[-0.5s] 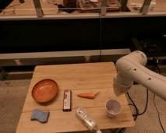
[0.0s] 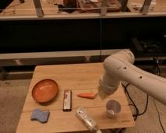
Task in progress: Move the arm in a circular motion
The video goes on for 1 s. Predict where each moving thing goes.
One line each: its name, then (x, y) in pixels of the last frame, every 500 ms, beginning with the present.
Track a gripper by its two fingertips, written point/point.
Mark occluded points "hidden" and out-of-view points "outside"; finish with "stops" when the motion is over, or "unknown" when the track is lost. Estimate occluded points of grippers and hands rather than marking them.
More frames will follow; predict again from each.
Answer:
robot's right gripper: (102, 96)/(101, 95) (81, 89)/(80, 88) (73, 75)/(72, 74)

